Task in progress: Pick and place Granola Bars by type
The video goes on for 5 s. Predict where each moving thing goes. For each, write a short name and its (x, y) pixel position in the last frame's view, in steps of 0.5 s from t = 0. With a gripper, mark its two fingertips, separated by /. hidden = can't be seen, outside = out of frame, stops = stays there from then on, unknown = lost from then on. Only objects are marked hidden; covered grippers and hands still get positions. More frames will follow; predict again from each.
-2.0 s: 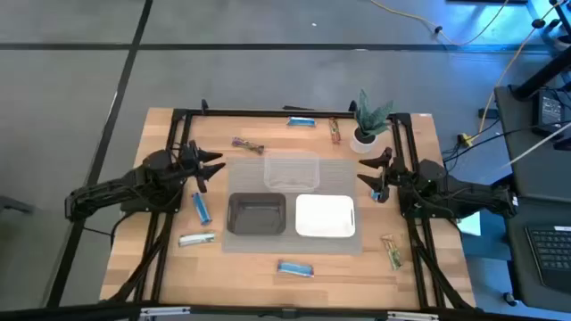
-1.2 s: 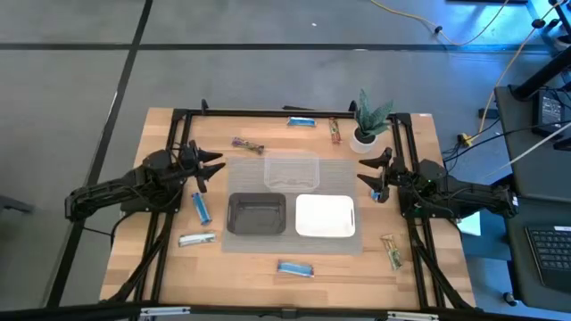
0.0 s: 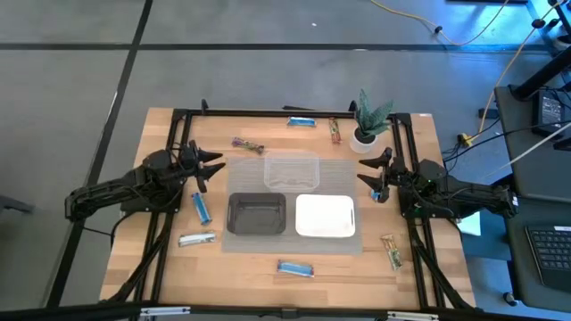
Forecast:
robot's right gripper: (357, 175)/(359, 162) (357, 174)/(359, 161) (357, 174)/(359, 161) (359, 164)/(362, 154) (363, 160)/(364, 151) (365, 148)/(372, 145) (370, 170)/(388, 170) (369, 183)/(387, 184) (368, 188)/(385, 191) (368, 189)/(382, 191) (370, 189)/(380, 189)

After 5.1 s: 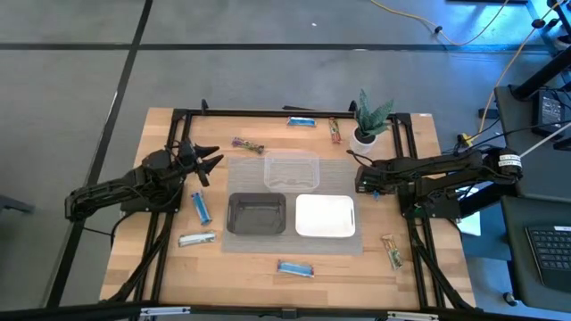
blue granola bar: (380, 185) (377, 184) (344, 168) (313, 171) (295, 173) stops
robot's right gripper: (370, 189)/(379, 189) (368, 188)/(375, 187) (340, 171)/(347, 168) (309, 157)/(313, 150) (307, 159)/(312, 154) (363, 201)/(371, 198) (377, 226)/(386, 222) (386, 243)/(402, 235) (383, 243)/(399, 238) (382, 247)/(393, 243) (381, 251)/(388, 247)

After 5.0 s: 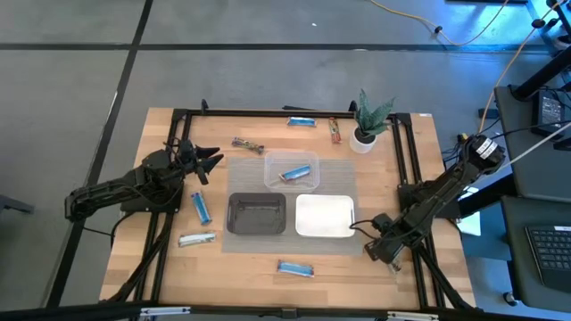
green and brown granola bar: (391, 254) (372, 247) (343, 211) hidden (327, 226) stops
robot's left gripper: (220, 149)/(223, 155) (220, 149)/(223, 155) (222, 152)/(224, 158) (224, 158)/(226, 166) (224, 158)/(226, 166) (224, 156)/(226, 167) (223, 153)/(224, 164) (220, 161)/(222, 175) (217, 175)/(214, 191) (211, 193)/(200, 205) (213, 201)/(204, 214)
robot's right gripper: (381, 251)/(388, 247) (358, 239)/(364, 233) (325, 205)/(329, 198) (318, 216)/(321, 209) (317, 226)/(320, 218) (316, 224)/(322, 211) (336, 210)/(342, 197) (340, 198)/(346, 185) (339, 198)/(346, 184) (340, 199)/(347, 186) (345, 207)/(353, 194)

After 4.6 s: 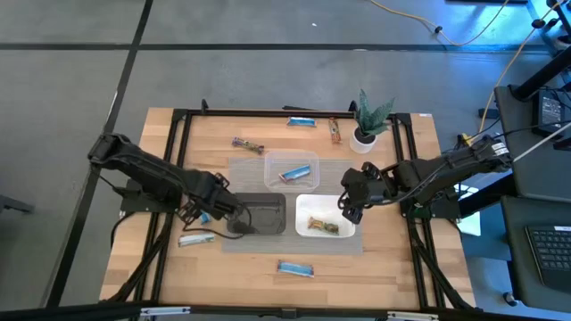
blue granola bar: (202, 209) hidden hidden hidden hidden hidden (189, 226) (211, 223) (233, 219) hidden hidden
robot's left gripper: (210, 196)/(199, 208) (210, 202)/(201, 214) (209, 206)/(199, 217) (204, 213)/(193, 222) (203, 213)/(193, 222) (200, 213)/(196, 221) (194, 220)/(192, 227) (207, 231)/(206, 239) (256, 212)/(256, 219) stops
robot's right gripper: (341, 201)/(347, 188) (344, 208)/(351, 195) (343, 208)/(350, 195) (343, 209)/(350, 196) (343, 209)/(350, 196) (343, 209)/(350, 197) (343, 210)/(350, 196) (343, 210)/(350, 196) (342, 210)/(349, 197) (337, 211)/(343, 198) (335, 212)/(341, 199)

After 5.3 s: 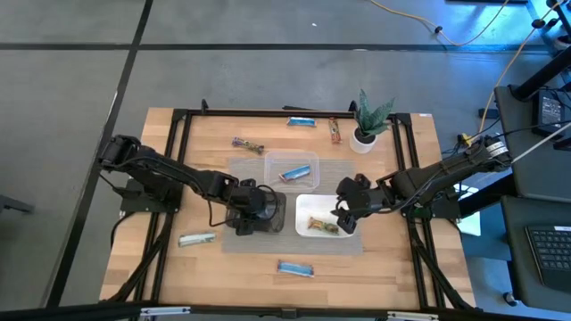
robot's left gripper: (260, 210)/(260, 218) (260, 208)/(260, 220) (264, 204)/(263, 216) (244, 184)/(243, 197) (239, 188)/(235, 201) (233, 201)/(228, 220) (209, 210)/(208, 229) (199, 224)/(201, 243) (200, 225)/(203, 242) (200, 227)/(202, 242) (201, 234)/(202, 243)

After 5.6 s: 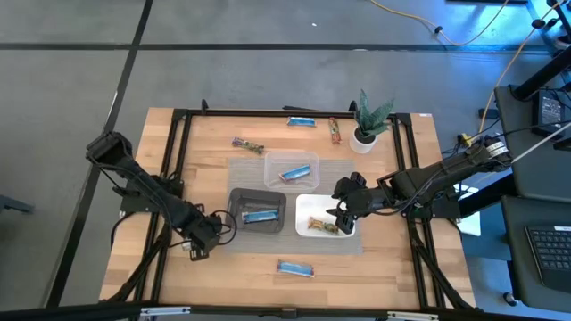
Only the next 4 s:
white granola bar: (200, 243) (199, 243) (201, 243) (198, 245) (220, 243) (254, 220) (280, 201) stops
robot's left gripper: (204, 235)/(205, 242) (204, 236)/(204, 244) (206, 236)/(207, 243) (204, 240)/(204, 245) (227, 247)/(226, 253) (277, 207)/(276, 215) (281, 194)/(281, 202) stops
robot's right gripper: (327, 211)/(333, 198) (327, 211)/(333, 198) (327, 211)/(333, 198) (327, 211)/(333, 198) (324, 212)/(328, 198) (299, 222)/(299, 204) (286, 220)/(285, 201) (278, 215)/(277, 196) (277, 213)/(276, 200)

